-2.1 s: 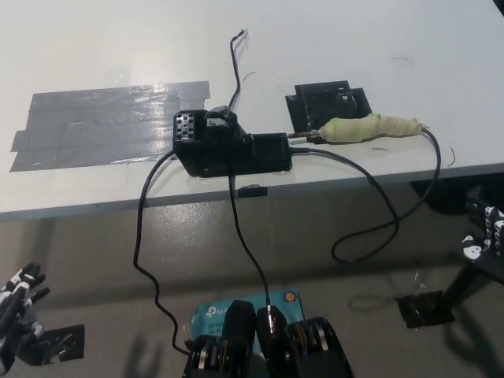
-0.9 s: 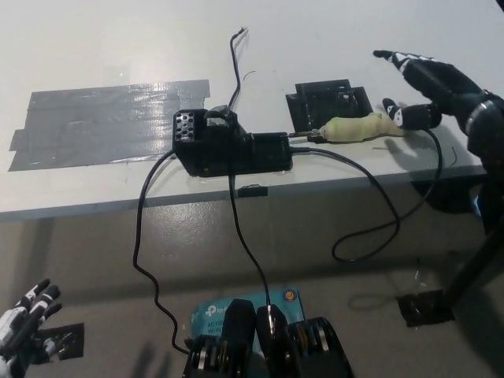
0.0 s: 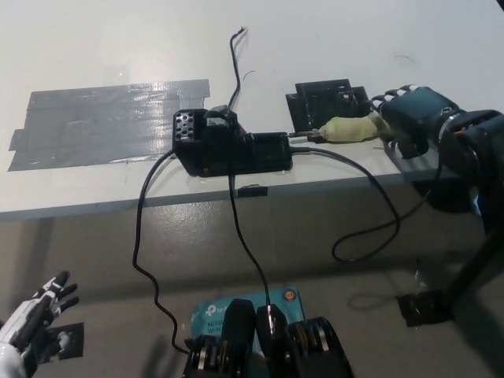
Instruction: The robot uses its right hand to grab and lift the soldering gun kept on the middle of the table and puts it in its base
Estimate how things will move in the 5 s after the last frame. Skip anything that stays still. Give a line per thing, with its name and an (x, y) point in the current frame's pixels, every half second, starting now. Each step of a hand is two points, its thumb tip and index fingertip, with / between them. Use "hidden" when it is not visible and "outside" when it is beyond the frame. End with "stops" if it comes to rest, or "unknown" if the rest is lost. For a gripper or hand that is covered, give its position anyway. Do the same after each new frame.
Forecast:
soldering iron with yellow taped handle: (365, 129) (365, 129) (365, 129) (365, 129) (367, 130) (367, 134) (363, 136) (360, 137) (352, 139) (348, 142) (348, 146)
left hand: (60, 347)/(67, 272) (67, 347)/(73, 271) (74, 337)/(62, 254) (85, 335)/(80, 249) (90, 330)/(89, 242) (97, 322)/(97, 233) (103, 316)/(103, 226) (110, 312)/(110, 223) (120, 310)/(123, 222) (125, 312)/(133, 224) (125, 321)/(137, 233)
right hand: (388, 142)/(365, 103) (380, 144)/(354, 100) (373, 147)/(350, 98) (372, 149)/(353, 110) (370, 151)/(353, 115) (374, 153)/(358, 118) (369, 154)/(352, 120) (359, 148)/(349, 116) (345, 140)/(341, 111) (344, 146)/(336, 115) (346, 151)/(337, 118)

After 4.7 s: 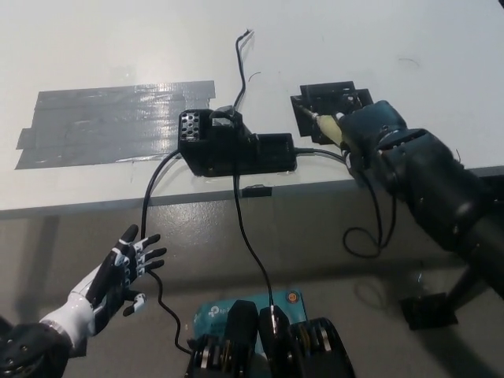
soldering iron with yellow taped handle: (347, 143) (348, 148) (367, 149) (386, 139) (378, 123) (359, 113) (325, 117) (312, 118) (311, 122) (318, 125) (321, 129)
left hand: (125, 314)/(135, 226) (125, 326)/(139, 238) (124, 334)/(141, 246) (123, 339)/(142, 251) (122, 343)/(141, 255) (121, 345)/(141, 256) (121, 354)/(141, 265) (123, 357)/(143, 269) (126, 359)/(147, 271) (131, 359)/(151, 271) (133, 360)/(154, 272)
right hand: (345, 148)/(335, 116) (347, 153)/(339, 120) (366, 153)/(359, 123) (385, 143)/(372, 114) (376, 127)/(368, 99) (360, 118)/(350, 87) (327, 123)/(317, 93) (314, 124)/(291, 97) (311, 127)/(287, 102) (319, 129)/(297, 104) (321, 133)/(298, 110)

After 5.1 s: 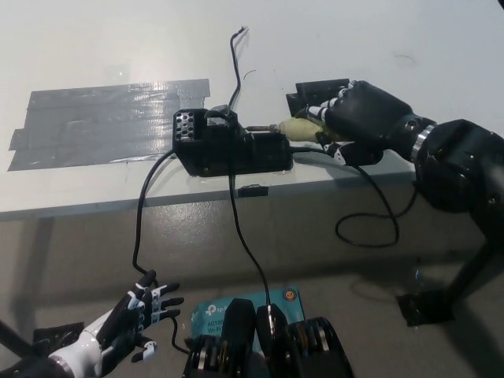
soldering iron with yellow taped handle: (320, 132) (319, 122) (338, 102) (311, 101) (304, 106) (298, 113) (305, 113) (296, 113) stops
left hand: (133, 361)/(154, 272) (135, 361)/(157, 273) (135, 361)/(157, 272) (136, 361)/(158, 273) (137, 361)/(160, 273) (139, 358)/(161, 270) (140, 355)/(164, 269) (145, 350)/(169, 263) (151, 347)/(174, 261) stops
right hand: (319, 135)/(296, 113) (320, 125)/(298, 103) (341, 106)/(320, 83) (313, 104)/(291, 83) (306, 109)/(283, 89) (299, 117)/(276, 96) (306, 117)/(284, 98) (298, 116)/(276, 97) (293, 114)/(271, 96) (295, 115)/(273, 97) (297, 117)/(273, 97)

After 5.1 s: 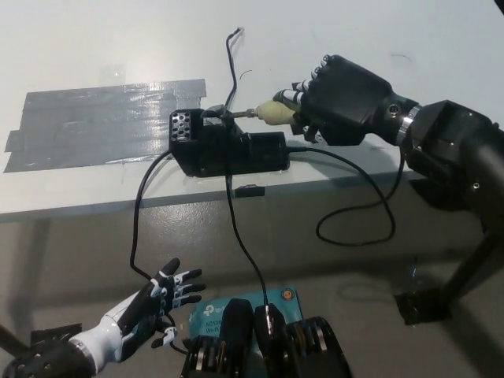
soldering iron with yellow taped handle: (295, 113) (295, 115) (286, 114) (281, 113) (274, 111) (270, 107) (267, 108) (259, 105) (246, 101) (254, 97) (260, 90)
left hand: (154, 346)/(178, 259) (156, 348)/(181, 262) (159, 347)/(187, 262) (164, 340)/(194, 257) (171, 340)/(204, 259) (177, 336)/(212, 256) (184, 338)/(220, 258) (188, 342)/(231, 263) (189, 343)/(235, 265) stops
right hand: (297, 117)/(273, 98) (297, 119)/(275, 101) (288, 118)/(266, 100) (284, 118)/(260, 100) (278, 116)/(253, 99) (274, 113)/(248, 96) (272, 114)/(245, 97) (264, 111)/(238, 95) (247, 109)/(220, 91) (252, 109)/(217, 88) (258, 109)/(222, 85)

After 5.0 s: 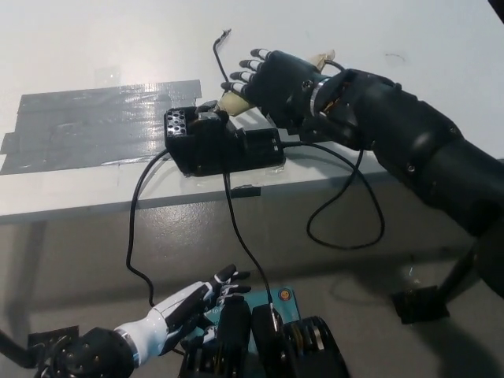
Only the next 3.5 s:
soldering iron with yellow taped handle: (260, 90) (261, 93) (269, 96) (275, 96) (273, 98) (270, 99) (272, 99) (277, 99)
left hand: (191, 343)/(235, 266) (190, 350)/(232, 274) (182, 363)/(219, 285) (167, 373)/(202, 293) (160, 376)/(191, 297) (153, 376)/(180, 300) (124, 376)/(148, 297) (105, 376)/(131, 295)
right hand: (258, 109)/(222, 85) (261, 114)/(225, 90) (258, 125)/(215, 86) (252, 132)/(198, 73) outside outside outside outside

